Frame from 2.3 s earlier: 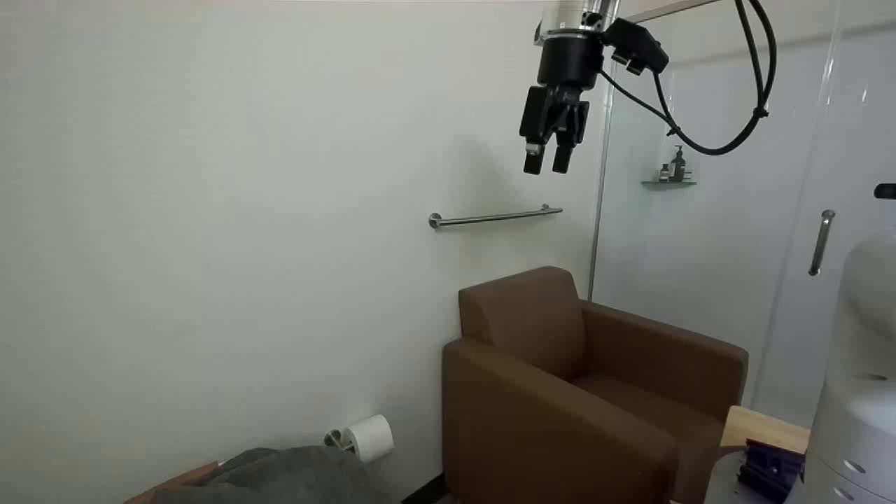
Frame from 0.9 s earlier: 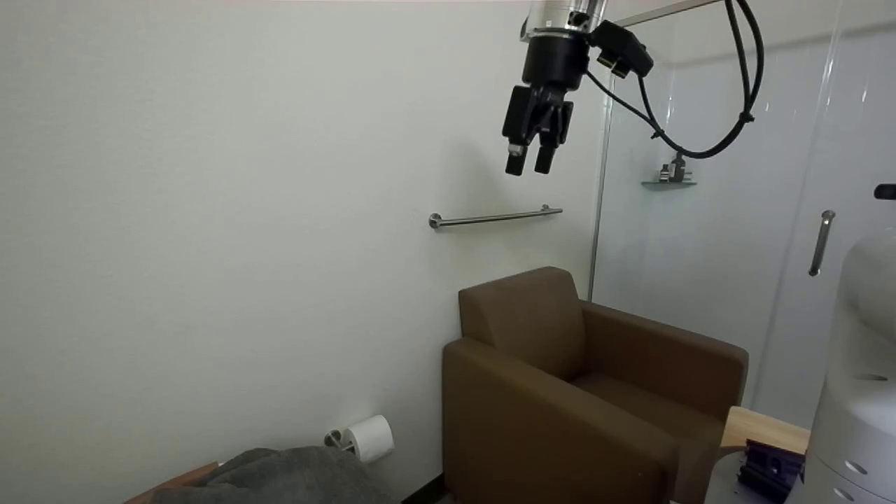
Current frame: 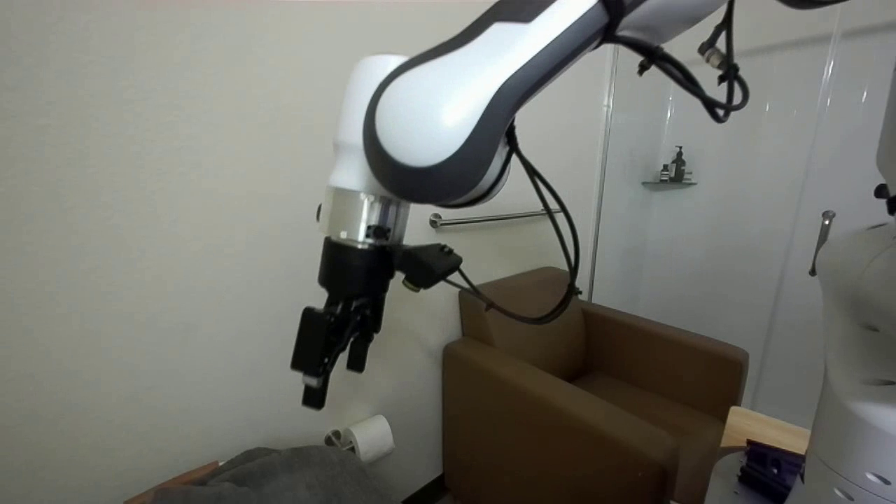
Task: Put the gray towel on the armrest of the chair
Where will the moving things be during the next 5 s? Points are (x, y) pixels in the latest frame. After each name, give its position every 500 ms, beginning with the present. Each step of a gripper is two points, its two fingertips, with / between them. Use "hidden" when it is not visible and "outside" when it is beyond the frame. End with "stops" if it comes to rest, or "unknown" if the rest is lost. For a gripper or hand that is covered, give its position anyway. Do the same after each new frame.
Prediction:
gripper: (354, 372)/(315, 405) (334, 398)/(291, 436) (234, 499)/outside outside outside outside outside outside outside outside outside

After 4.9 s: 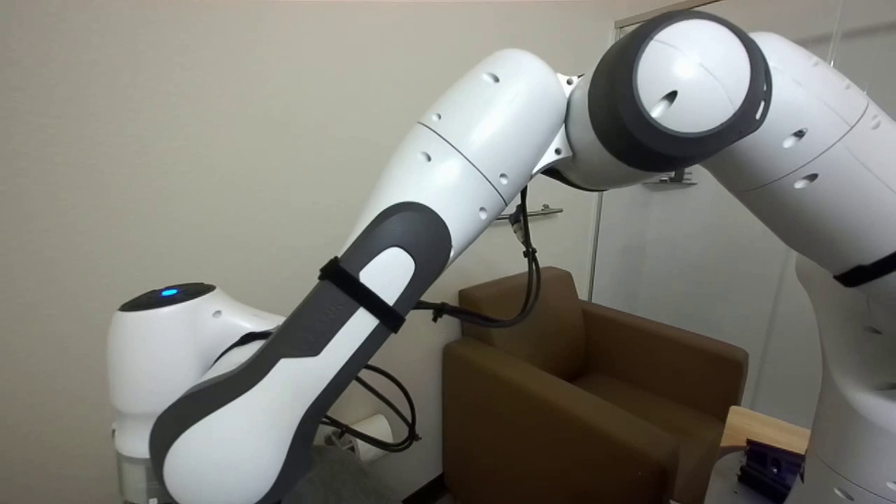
gray towel: (277, 484) (273, 482) (255, 477) (246, 454) (216, 444) (209, 408) (268, 332) (399, 285) (431, 293) (439, 284) (490, 239)
blue and white striped towel: hidden hidden (213, 498) (235, 479) hidden hidden hidden hidden hidden hidden hidden
gripper: outside outside (216, 465)/(211, 474) (233, 413)/(229, 420) (224, 369)/(220, 375) (230, 311)/(225, 316) (306, 232)/(302, 234) (417, 206)/(414, 207) (443, 220)/(441, 221) (451, 200)/(448, 202) (511, 162)/(508, 164)

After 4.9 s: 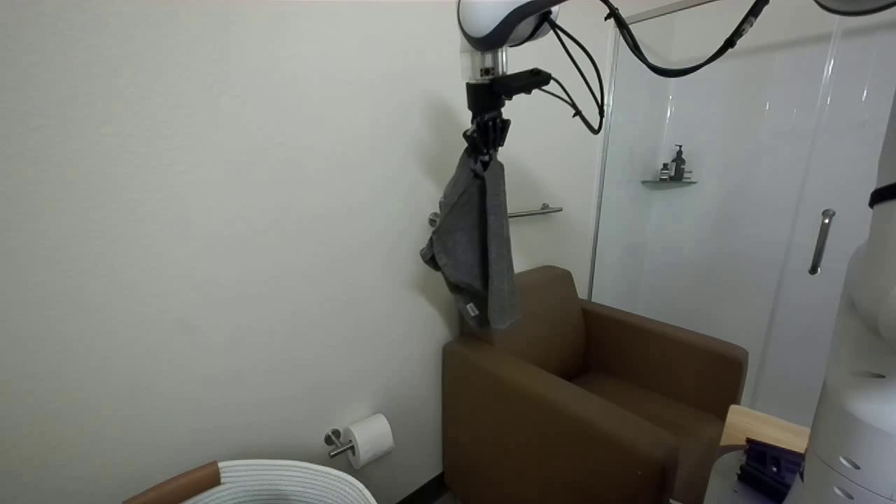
gray towel: (473, 242) (535, 231) (543, 259) (545, 283) (550, 296) (552, 307) (555, 319) (567, 328) (562, 334) (536, 362) (530, 373)
gripper: (494, 169)/(491, 171) (552, 154)/(549, 156) (558, 188)/(556, 189) (554, 225)/(551, 226) (557, 222)/(554, 223) (585, 232)/(582, 233) (577, 251)/(574, 252) (575, 262)/(573, 264) (568, 271)/(565, 273) (521, 336)/(518, 339) (511, 367)/(509, 369)

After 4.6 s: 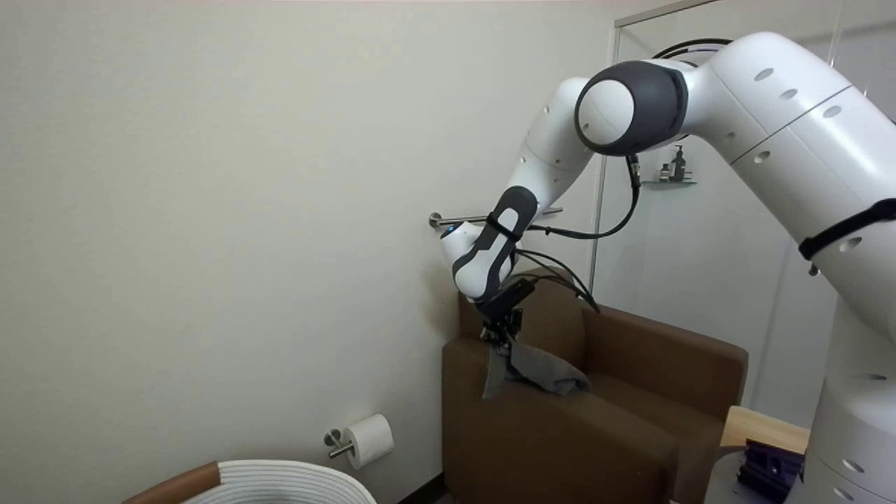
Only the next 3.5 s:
gray towel: (531, 368) (530, 374) (530, 378) (532, 385) (536, 400) stops
gripper: (517, 348)/(514, 351) (510, 370)/(507, 373) (524, 363)/(513, 374) (532, 347)/(513, 366) (519, 343)/(499, 359) (508, 328)/(488, 342) (505, 324)/(485, 339) (518, 321)/(497, 336)

